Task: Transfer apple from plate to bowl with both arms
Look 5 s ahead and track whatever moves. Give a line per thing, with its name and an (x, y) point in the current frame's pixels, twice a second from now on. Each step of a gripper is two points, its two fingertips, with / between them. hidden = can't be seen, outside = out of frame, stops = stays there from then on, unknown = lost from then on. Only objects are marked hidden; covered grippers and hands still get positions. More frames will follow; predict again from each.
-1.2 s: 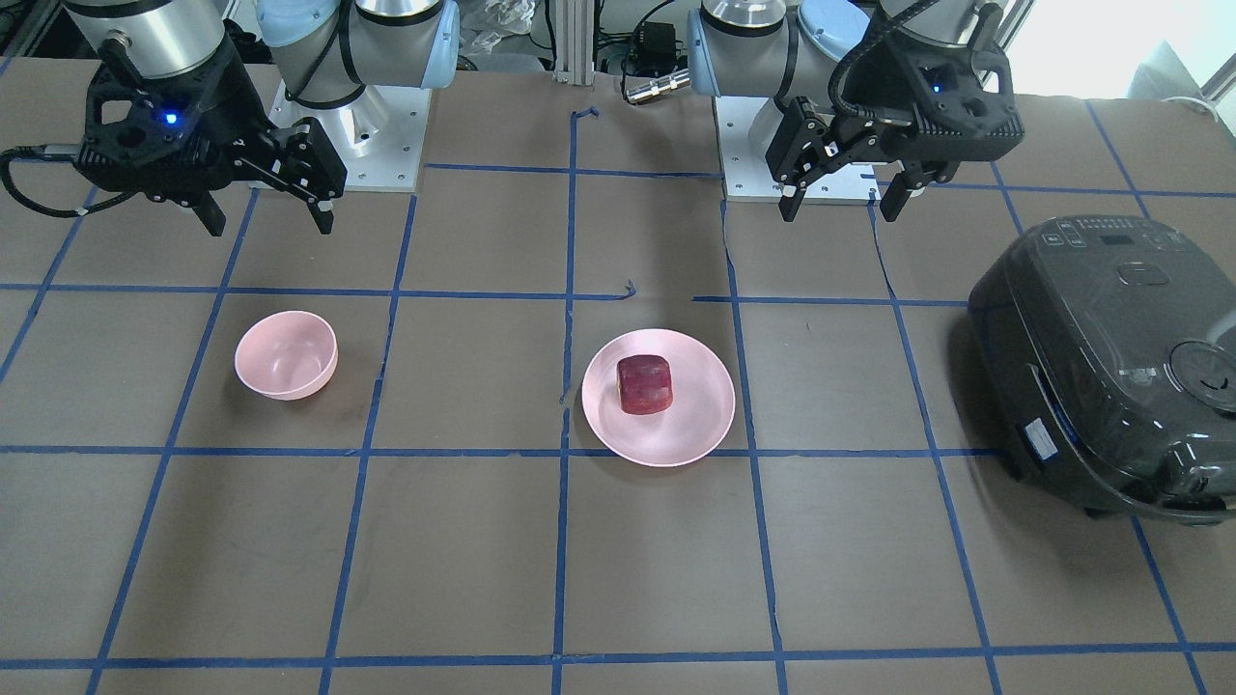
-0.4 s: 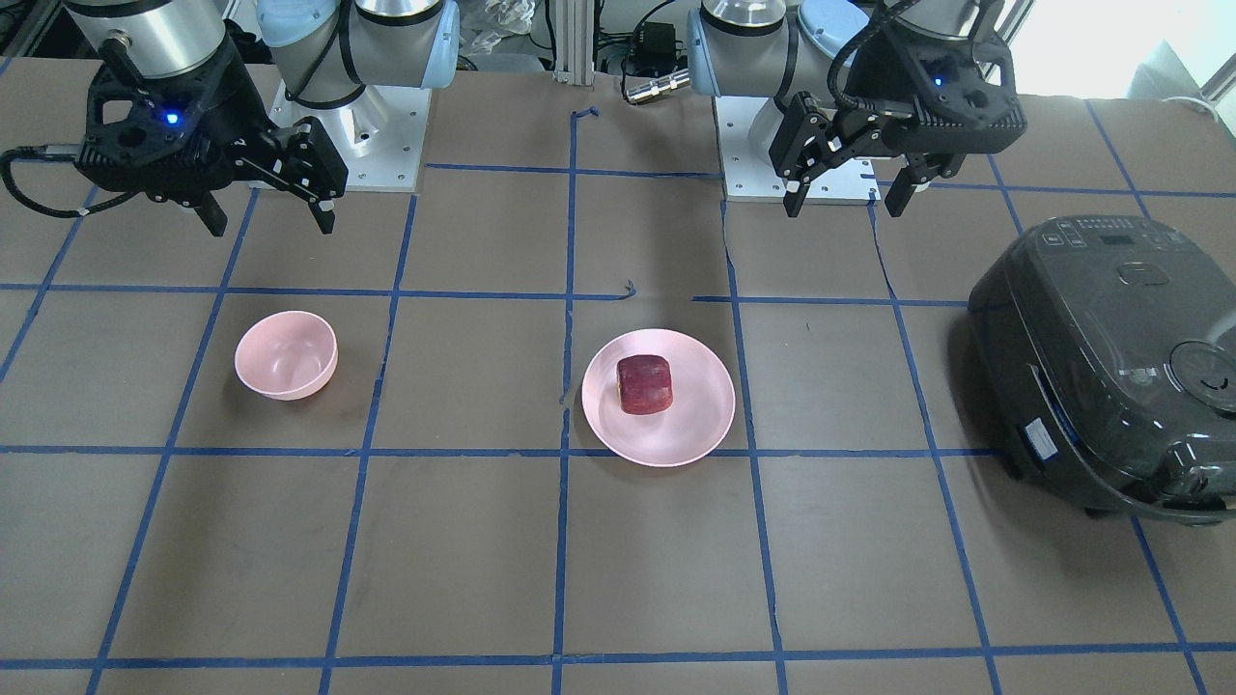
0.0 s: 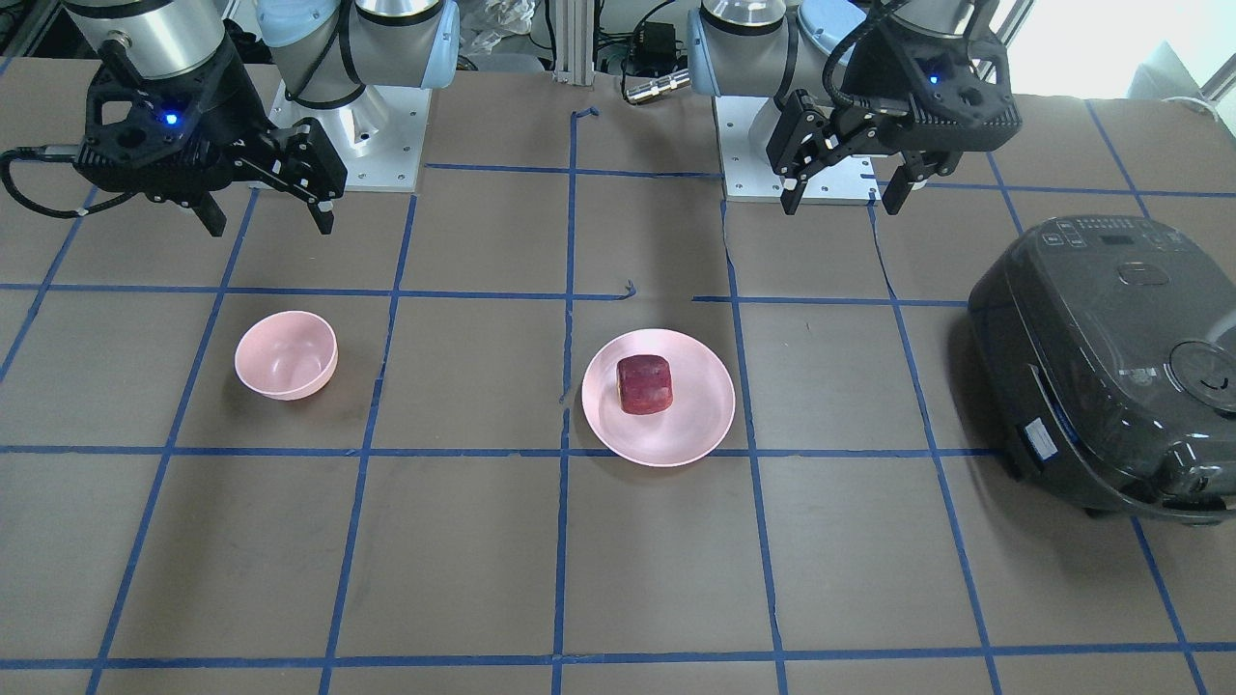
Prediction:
dark red apple: (645, 382) (645, 382) (645, 382) (645, 382) (645, 382) (645, 382) (645, 382) (645, 382) (645, 382) (645, 382) (615, 372)
small pink bowl: (286, 355) (286, 355) (286, 355) (286, 355) (286, 355) (286, 355) (286, 355) (286, 355) (323, 358) (380, 363) (423, 363)
robot's left gripper: (884, 207)/(791, 208) (881, 205)/(788, 206) (880, 205)/(788, 206) (883, 207)/(790, 208) (883, 207)/(791, 209) (848, 246)/(760, 247) (746, 319)/(670, 331) (695, 355)/(626, 372) (681, 374)/(616, 387) (670, 382)/(622, 391) (665, 380)/(614, 389)
robot's right gripper: (324, 228)/(225, 230) (321, 228)/(222, 230) (322, 231)/(224, 232) (310, 241)/(211, 242) (251, 296)/(158, 300) (223, 339)/(146, 349) (260, 359)/(193, 367) (269, 367)/(212, 367) (252, 370)/(245, 370) (323, 375)/(321, 375) (407, 367)/(404, 368)

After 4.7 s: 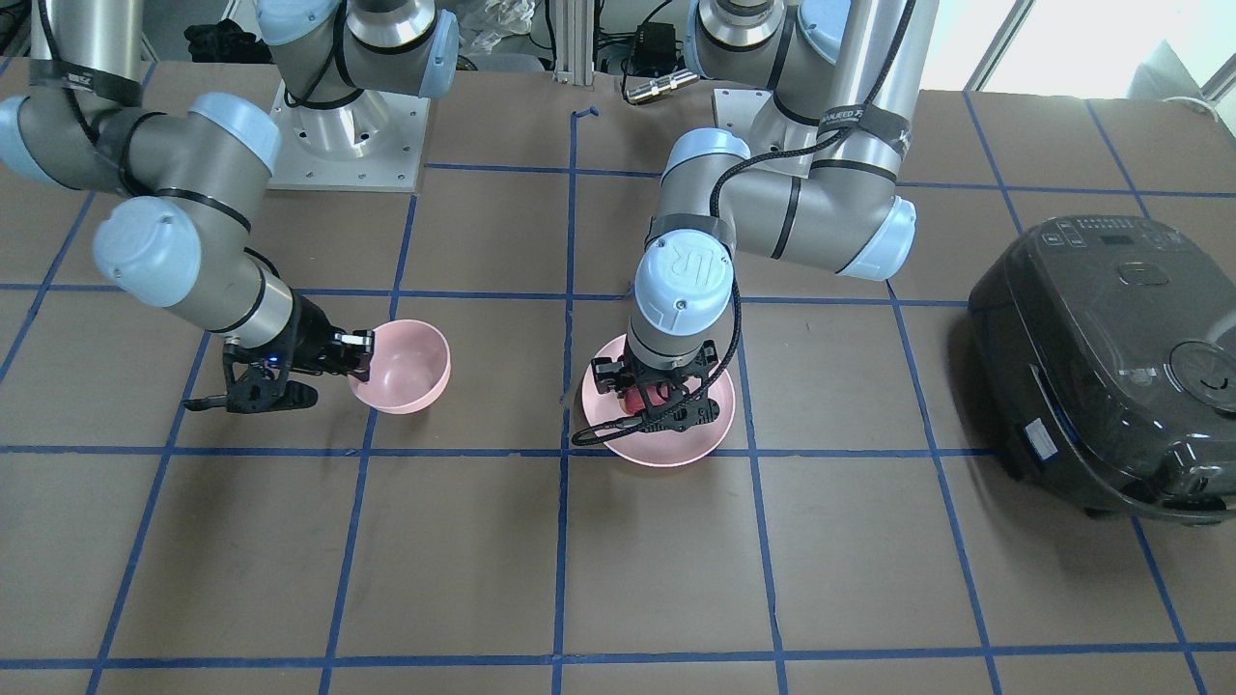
dark red apple: (645, 382) (596, 366) (547, 350) (516, 345) (486, 340) (479, 353) stops
small pink bowl: (402, 365) (437, 361) (471, 357) stops
robot's left gripper: (670, 383)/(622, 392) (649, 371)/(598, 381) (572, 342)/(527, 363) (525, 328)/(482, 352) (503, 324)/(459, 345) (501, 340)/(457, 360) (507, 335)/(445, 360) (531, 279)/(456, 299) (625, 183)/(535, 187) (798, 214)/(700, 205) (872, 225)/(774, 220)
robot's right gripper: (366, 373)/(363, 373) (421, 363)/(418, 364) (438, 360)/(435, 361) (426, 372)/(377, 382) (365, 372)/(290, 379) (294, 364)/(204, 367) (267, 306)/(166, 309) (278, 263)/(175, 267) (296, 249)/(193, 256) (304, 240)/(200, 248) (311, 237)/(206, 246)

